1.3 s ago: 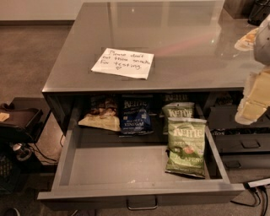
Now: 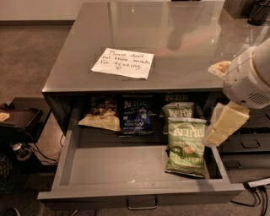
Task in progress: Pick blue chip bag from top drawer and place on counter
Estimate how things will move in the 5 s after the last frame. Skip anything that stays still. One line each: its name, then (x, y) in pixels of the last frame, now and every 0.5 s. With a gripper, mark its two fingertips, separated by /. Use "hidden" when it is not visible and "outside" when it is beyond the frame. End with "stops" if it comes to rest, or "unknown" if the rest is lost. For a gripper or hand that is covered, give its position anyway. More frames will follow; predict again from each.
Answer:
robot gripper: (205, 144)/(208, 70) (187, 146)/(194, 76) (168, 148)/(180, 82) (159, 152)/(173, 90) (141, 158)/(159, 102) (130, 155)/(152, 107) (125, 154)/(150, 109) (126, 149)/(151, 107) (126, 143)/(151, 105) (127, 141)/(151, 106) (128, 140)/(152, 107)

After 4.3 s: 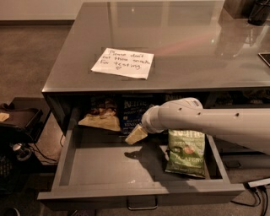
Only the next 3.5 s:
robot gripper: (127, 142)/(151, 106) (128, 140)/(152, 107) (126, 136)/(148, 108) (126, 128)/(141, 109) (128, 125)/(139, 111) (131, 123)/(140, 113) (130, 122)/(140, 110) (128, 122)/(140, 106)

